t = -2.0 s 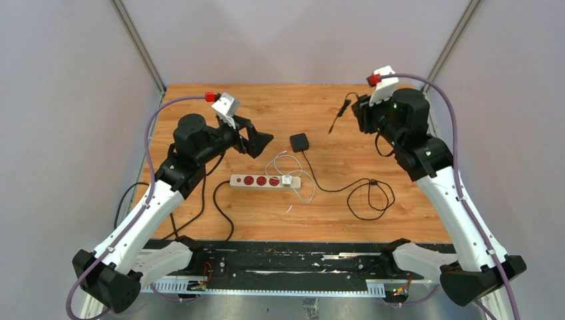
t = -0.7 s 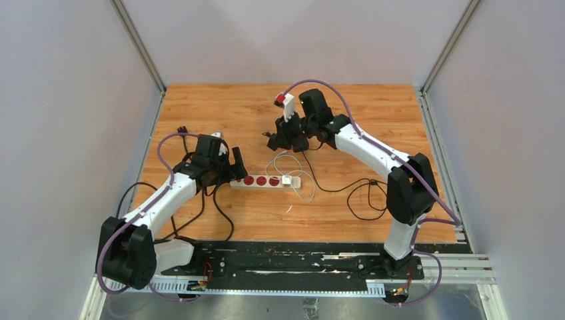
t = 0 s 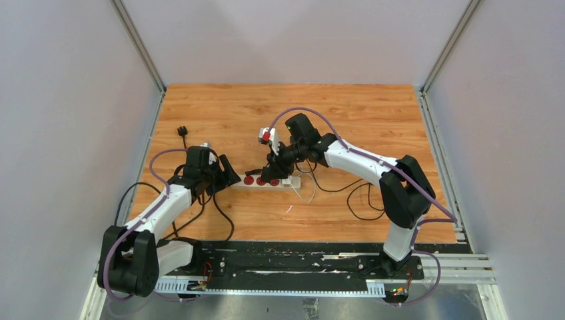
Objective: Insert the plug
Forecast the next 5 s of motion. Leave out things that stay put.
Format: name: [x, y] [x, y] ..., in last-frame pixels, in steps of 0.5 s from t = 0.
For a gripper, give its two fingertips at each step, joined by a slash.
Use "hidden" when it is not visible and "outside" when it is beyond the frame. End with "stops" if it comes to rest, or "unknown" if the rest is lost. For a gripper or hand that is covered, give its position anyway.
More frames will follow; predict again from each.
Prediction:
robot's left gripper: [224, 186]/[240, 178] [230, 183]/[241, 176] [231, 184]/[242, 178] [231, 183]/[242, 177] [231, 182]/[242, 176] [231, 181]/[242, 176] [232, 177]/[242, 172] stops
robot's right gripper: [267, 178]/[268, 172] [272, 180]/[273, 174] [274, 180]/[275, 174] [274, 180]/[275, 174] [275, 182]/[275, 175] [274, 181]/[275, 174] [277, 182]/[278, 176] [276, 182]/[276, 176] [276, 183]/[277, 177] [276, 183]/[277, 176] [279, 187]/[281, 175]

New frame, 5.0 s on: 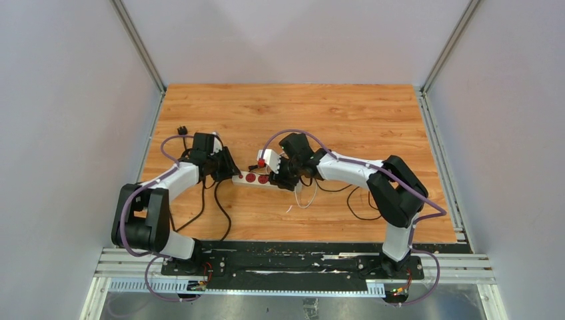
large black power adapter: hidden hidden [299, 142] [299, 142] [299, 142] [299, 142] [299, 142] [299, 136] [291, 150] [286, 155] [285, 155]
robot's left gripper: [233, 176]/[241, 172] [233, 174]/[241, 171] [226, 169]/[246, 161] [197, 149]/[221, 139] [199, 156]/[223, 146] [200, 157]/[224, 147] [203, 158]/[227, 148] [246, 143]/[261, 139] [271, 142]/[283, 144] [282, 149]/[291, 149] [287, 151]/[290, 150]
robot's right gripper: [279, 187]/[282, 175] [270, 185]/[274, 163] [268, 152]/[282, 131] [303, 132]/[324, 129] [296, 136]/[317, 132] [289, 145]/[309, 139] [294, 147]/[307, 141] [298, 144]/[305, 126] [294, 163]/[293, 143] [290, 168]/[287, 148] [290, 166]/[287, 145]

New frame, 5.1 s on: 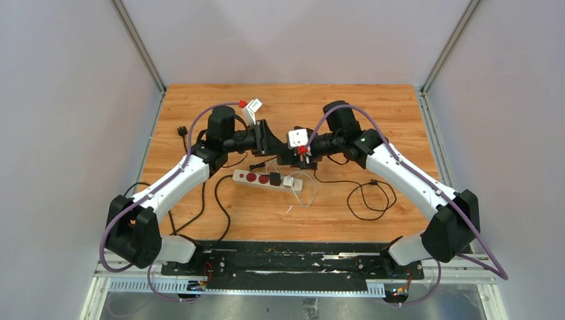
large black power adapter: [285, 155] [280, 136] [277, 124] [272, 122] [272, 123] [270, 128] [264, 130] [246, 161] [248, 165] [250, 169] [250, 169]
robot's left gripper: [287, 150]/[290, 150] [277, 130]/[282, 131] [271, 116]/[274, 118] [269, 117]/[271, 119] [268, 115]/[270, 118] [250, 121]/[266, 122] [194, 164]/[217, 150] [198, 185]/[219, 170] [202, 183]/[221, 168] [210, 181]/[228, 168] [215, 180]/[232, 169]
robot's right gripper: [290, 165]/[287, 144] [294, 142]/[309, 124] [283, 137]/[291, 132] [276, 125]/[277, 118] [273, 121]/[272, 118] [271, 127]/[273, 123] [261, 132]/[264, 127] [244, 164]/[247, 157] [245, 176]/[248, 169] stops

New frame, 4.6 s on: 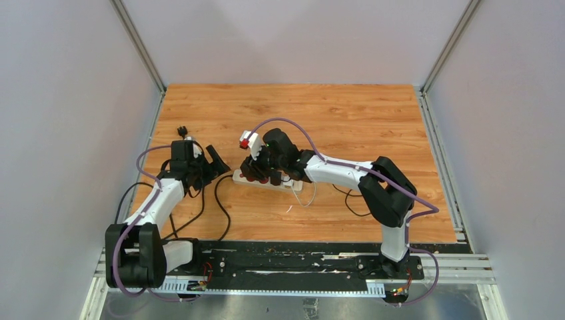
robot's left gripper: [211, 180]/[229, 168] [216, 180]/[233, 169] [218, 181]/[234, 170] [218, 182]/[235, 172] [219, 183]/[235, 173] [221, 181]/[235, 172] [227, 180]/[239, 173] stops

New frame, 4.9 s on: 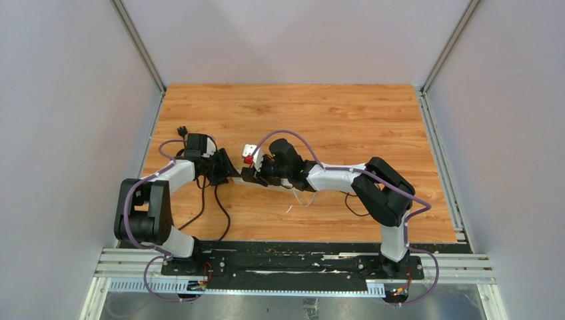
robot's left gripper: [229, 180]/[239, 174] [228, 181]/[238, 176] [228, 181]/[238, 176] [228, 181]/[238, 176] [228, 181]/[238, 176] [228, 181]/[238, 176] [228, 181]/[238, 176] [228, 182]/[239, 176] [225, 176]/[238, 169] [201, 146]/[223, 135] [155, 149]/[182, 133]
robot's right gripper: [251, 180]/[253, 172] [250, 179]/[253, 172] [252, 181]/[255, 174] [252, 180]/[254, 173] [251, 179]/[254, 171] [253, 180]/[258, 170] [253, 185]/[260, 171] [256, 185]/[263, 169] [254, 176]/[264, 157] [293, 139]/[314, 123] [373, 122]/[403, 127]

